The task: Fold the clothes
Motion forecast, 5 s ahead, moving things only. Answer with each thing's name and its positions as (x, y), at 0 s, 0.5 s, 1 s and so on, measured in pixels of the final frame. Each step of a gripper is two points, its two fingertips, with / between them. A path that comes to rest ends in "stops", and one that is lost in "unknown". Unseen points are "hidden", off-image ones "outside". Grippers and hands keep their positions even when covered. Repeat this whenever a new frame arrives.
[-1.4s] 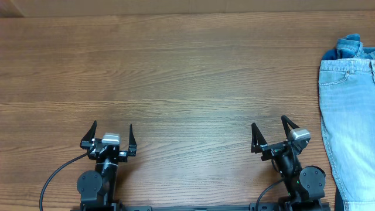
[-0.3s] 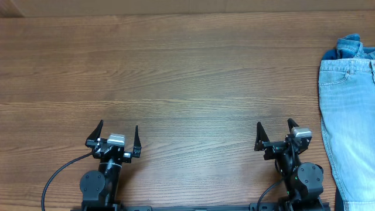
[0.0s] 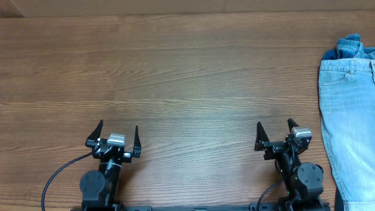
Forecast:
robot's right gripper: (257, 124)/(286, 121) (256, 121)/(284, 111) (313, 52)/(356, 59) (370, 23)/outside (374, 36)/outside (323, 51)/(339, 74) (324, 54)/(332, 78) (326, 64)/(330, 74) (329, 74)/(338, 86) (313, 57)/(337, 69) (318, 60)/(345, 66)

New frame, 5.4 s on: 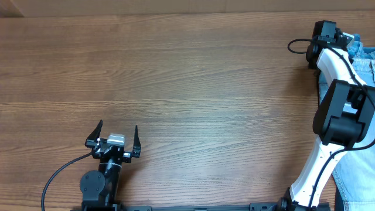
light blue denim shorts: (359, 132) (359, 128) (340, 100) (209, 81) (191, 94) (191, 94) (191, 94) (191, 94) (192, 94) (195, 97) (197, 98)
robot's left gripper: (104, 122)/(136, 126) (104, 122)/(136, 126) (104, 122)/(136, 126) (104, 122)/(136, 126) (104, 122)/(136, 126) (104, 120)/(137, 125) (114, 107)/(146, 112) (154, 108)/(154, 108) (155, 118)/(155, 118) (143, 133)/(143, 133) (144, 95)/(144, 95)
robot's right gripper: (330, 61)/(352, 70) (351, 60)/(352, 61) (312, 29)/(312, 29) (159, 51)/(162, 50) (189, 56)/(220, 49) (274, 71)/(274, 71) (269, 85)/(269, 85) (263, 106)/(264, 106) (260, 118)/(260, 118) (273, 119)/(273, 119) (271, 84)/(280, 87)

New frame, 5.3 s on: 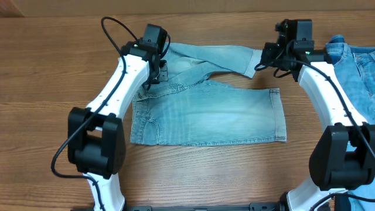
light blue denim shorts: (197, 98) (197, 98) (197, 101) (197, 104) (198, 105) (198, 105) (198, 105) (198, 105) (198, 105) stops
robot's left gripper: (153, 78)/(153, 78) (164, 84)/(164, 84) (162, 94)/(162, 94) (159, 95)/(163, 95) (155, 93)/(164, 94) (152, 93)/(164, 94) (150, 93)/(165, 94) (149, 92)/(165, 94) (149, 92)/(165, 94) (149, 92)/(165, 94) (152, 64)/(168, 66)
robot's right gripper: (264, 55)/(264, 55) (244, 60)/(244, 60) (243, 64)/(243, 64) (248, 83)/(248, 83) (246, 71)/(254, 72) (253, 81)/(261, 85) (250, 86)/(259, 91) (247, 92)/(251, 94) (250, 84)/(250, 85) (251, 54)/(257, 59) (243, 32)/(267, 38)

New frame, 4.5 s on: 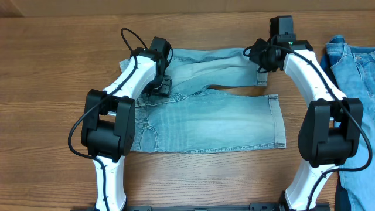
robot's left gripper: (149, 92)/(165, 94) (152, 64)/(168, 66) (158, 59)/(160, 59) (157, 57)/(162, 57) (155, 57)/(161, 58) (160, 59)/(160, 59) (155, 60)/(155, 60) (158, 60)/(158, 60) (158, 63)/(158, 63) (153, 62)/(153, 62) (138, 38)/(149, 36)
robot's right gripper: (251, 54)/(257, 59) (243, 32)/(267, 38) (252, 59)/(252, 59) (237, 62)/(237, 62) (239, 41)/(239, 41) (247, 61)/(247, 61) (248, 73)/(248, 73) (248, 75)/(248, 75) (249, 78)/(250, 78) (263, 90)/(263, 90) (261, 76)/(270, 79)

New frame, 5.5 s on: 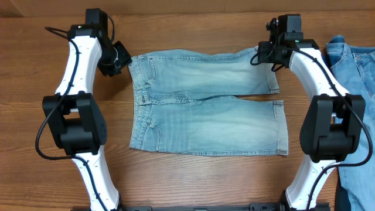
robot's left gripper: (123, 72)/(131, 65) (125, 71)/(136, 62) (128, 73)/(137, 66) (141, 61)/(141, 61) (142, 63)/(143, 62) (142, 64)/(143, 64) (142, 65)/(143, 64) (142, 65)/(143, 64) (140, 64)/(141, 64) (131, 48)/(133, 47) (146, 51)/(146, 51)
robot's right gripper: (257, 54)/(269, 54) (256, 52)/(268, 52) (256, 50)/(268, 50) (256, 48)/(269, 48) (261, 56)/(276, 55) (258, 49)/(275, 48) (257, 55)/(271, 54) (264, 53)/(265, 53) (265, 47)/(278, 47) (267, 40)/(291, 43) (274, 74)/(274, 74)

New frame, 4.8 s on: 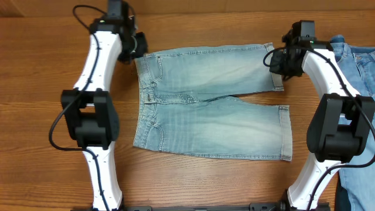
light blue denim shorts: (210, 103) (210, 103) (210, 103) (211, 103) (211, 104) (212, 104) (212, 104) (212, 104) (212, 104) (195, 103) (183, 101)
robot's left gripper: (143, 54)/(143, 54) (147, 60)/(147, 60) (148, 67)/(148, 67) (147, 67)/(147, 67) (142, 65)/(149, 65) (136, 52)/(136, 52) (172, 100)/(173, 100) (164, 99)/(164, 99) (156, 96)/(156, 96) (136, 93)/(136, 93) (122, 78)/(124, 77)
robot's right gripper: (275, 70)/(275, 70) (273, 75)/(273, 75) (272, 78)/(272, 78) (271, 92)/(271, 92) (270, 95)/(274, 96) (263, 75)/(282, 82) (268, 76)/(291, 84) (268, 75)/(292, 83) (268, 75)/(292, 83) (268, 75)/(292, 84) (269, 71)/(294, 79)

